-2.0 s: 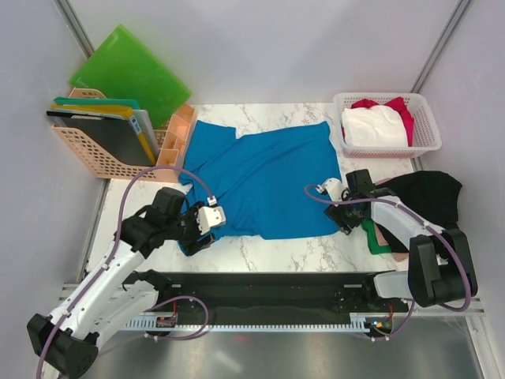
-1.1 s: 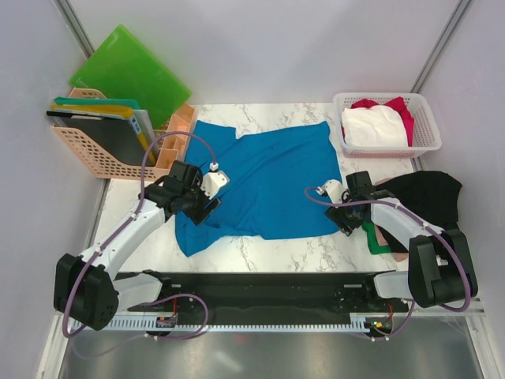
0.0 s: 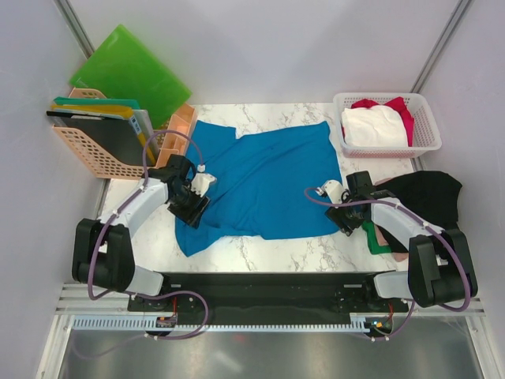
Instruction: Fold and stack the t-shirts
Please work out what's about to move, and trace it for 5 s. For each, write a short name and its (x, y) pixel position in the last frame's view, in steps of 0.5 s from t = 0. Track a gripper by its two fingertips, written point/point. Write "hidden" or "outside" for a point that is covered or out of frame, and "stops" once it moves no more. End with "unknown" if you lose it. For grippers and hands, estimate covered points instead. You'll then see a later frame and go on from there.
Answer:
blue t-shirt: (258, 186) (258, 186) (258, 186) (258, 185) (258, 183) (258, 179) (258, 178) (257, 176) (257, 174) stops
robot's left gripper: (186, 218)/(197, 227) (188, 217)/(195, 222) (189, 218)/(191, 220) (188, 215)/(188, 215) (174, 197)/(174, 197) (174, 193)/(174, 193) (176, 190)/(176, 190) (177, 179)/(177, 179) (177, 169)/(177, 169) (180, 167)/(180, 167) (183, 160)/(183, 160)
robot's right gripper: (341, 231)/(351, 217) (340, 231)/(351, 218) (340, 231)/(351, 218) (341, 231)/(350, 219) (341, 230)/(350, 219) (344, 219)/(344, 219) (343, 212)/(343, 212) (341, 203)/(341, 203) (339, 192)/(339, 192) (341, 184)/(341, 184) (338, 186)/(338, 186)

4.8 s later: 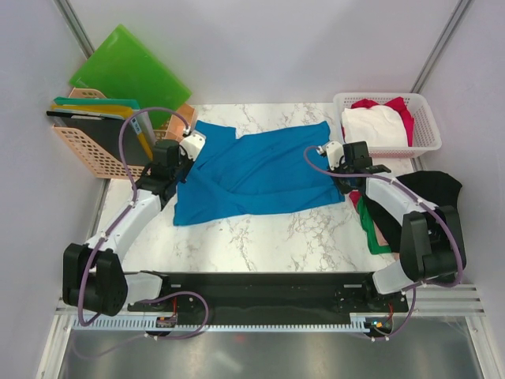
robot's left gripper: (181, 163)/(181, 163) (186, 149)/(186, 149) (192, 149)/(192, 149) (195, 147)/(195, 147) (188, 142)/(199, 151) (192, 153)/(205, 164) (209, 187)/(218, 198) (211, 188)/(220, 199) stops
robot's right gripper: (339, 186)/(339, 186) (338, 186)/(338, 186) (338, 188)/(338, 188) (338, 190)/(338, 190) (337, 191)/(337, 191) (337, 191)/(337, 191) (336, 193)/(346, 186) (339, 194)/(343, 192) (324, 202)/(333, 196) (325, 204)/(333, 199) (334, 201)/(334, 201)

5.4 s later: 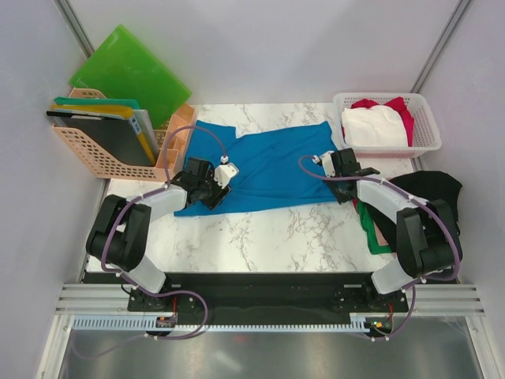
robot's left gripper: (213, 191)/(222, 202) (213, 192)/(222, 202) (211, 194)/(220, 205) (203, 196)/(213, 207) stops
robot's right gripper: (342, 197)/(342, 197) (347, 208)/(353, 204) (347, 210)/(359, 202) (334, 202)/(341, 197) (333, 194)/(338, 191) (342, 193)/(347, 190) (354, 185)/(361, 181) (360, 186)/(369, 181) (343, 192)/(352, 187) (330, 187)/(336, 183) (328, 189)/(335, 185)

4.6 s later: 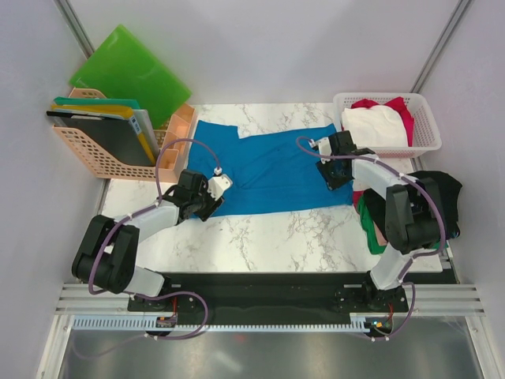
blue t-shirt: (264, 170) (264, 170) (264, 169) (264, 169) (264, 170) (264, 170) (264, 170) (265, 172) (266, 184) (267, 189) (267, 189)
robot's left gripper: (204, 200)/(213, 211) (204, 200)/(213, 211) (203, 199)/(213, 210) (193, 201)/(203, 212) (184, 188)/(198, 201) (199, 179)/(216, 198) (211, 180)/(226, 197) (209, 184)/(224, 201) (199, 194)/(215, 213) (197, 195)/(213, 215) (202, 194)/(217, 214)
robot's right gripper: (329, 188)/(335, 184) (328, 187)/(335, 183) (326, 189)/(331, 186) (325, 188)/(333, 183) (326, 187)/(339, 179) (319, 200)/(338, 187) (308, 182)/(328, 171) (308, 188)/(327, 177) (311, 210)/(329, 197) (311, 217)/(329, 204) (308, 192)/(327, 178)

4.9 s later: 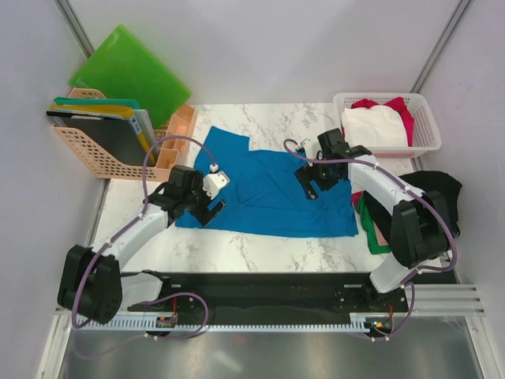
blue t-shirt: (267, 189) (267, 190) (264, 196) (260, 203) stops
robot's left gripper: (201, 195)/(216, 214) (207, 185)/(222, 203) (201, 205)/(216, 223) (196, 211)/(211, 229) (195, 143)/(215, 162) (193, 115)/(213, 129) (199, 145)/(217, 156) (194, 143)/(212, 154) (195, 144)/(210, 153) (192, 144)/(208, 153) (195, 150)/(195, 150)
robot's right gripper: (308, 197)/(326, 183) (315, 181)/(335, 166) (323, 175)/(344, 159) (323, 181)/(344, 165) (333, 192)/(355, 175) (332, 194)/(353, 178) (332, 199)/(353, 183) (332, 202)/(353, 186) (333, 209)/(353, 193) stops

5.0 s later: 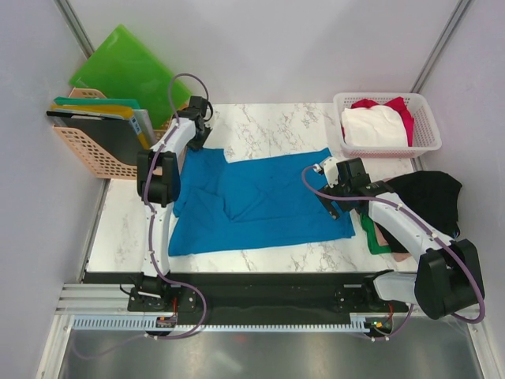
robot's left gripper: (194, 150)/(195, 150) (194, 151)/(194, 151) (198, 162)/(198, 162) (195, 175)/(195, 175) (191, 186)/(201, 193) (190, 186)/(201, 193) (193, 182)/(203, 189) (199, 184)/(199, 184) (204, 195)/(206, 197) (200, 189)/(210, 197) (205, 180)/(212, 185)

